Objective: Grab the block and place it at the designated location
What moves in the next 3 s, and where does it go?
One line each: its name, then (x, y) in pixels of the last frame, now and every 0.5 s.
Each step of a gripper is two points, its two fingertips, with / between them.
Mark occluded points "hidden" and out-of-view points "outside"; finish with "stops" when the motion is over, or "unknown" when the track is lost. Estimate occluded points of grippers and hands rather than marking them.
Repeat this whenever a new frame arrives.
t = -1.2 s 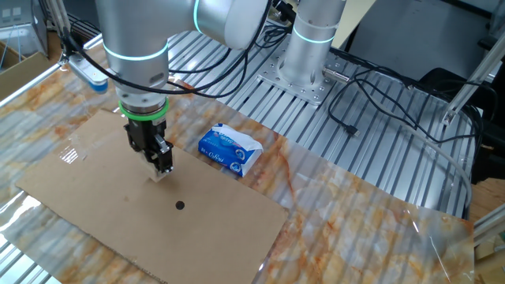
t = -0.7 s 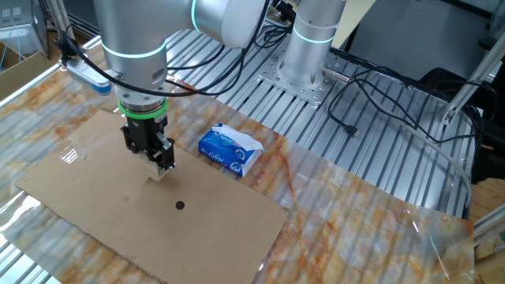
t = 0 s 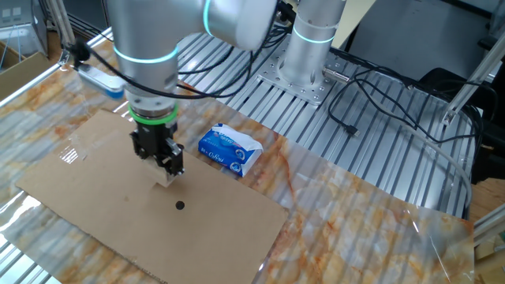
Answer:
wooden block: (164, 170) (172, 176) (178, 182) (181, 186) stops
gripper: (171, 179)/(152, 167) (178, 186)/(159, 174) (186, 193)/(168, 180) (187, 196)/(169, 182) (186, 196)/(169, 181) (188, 197)/(168, 180) (185, 183)/(164, 162)

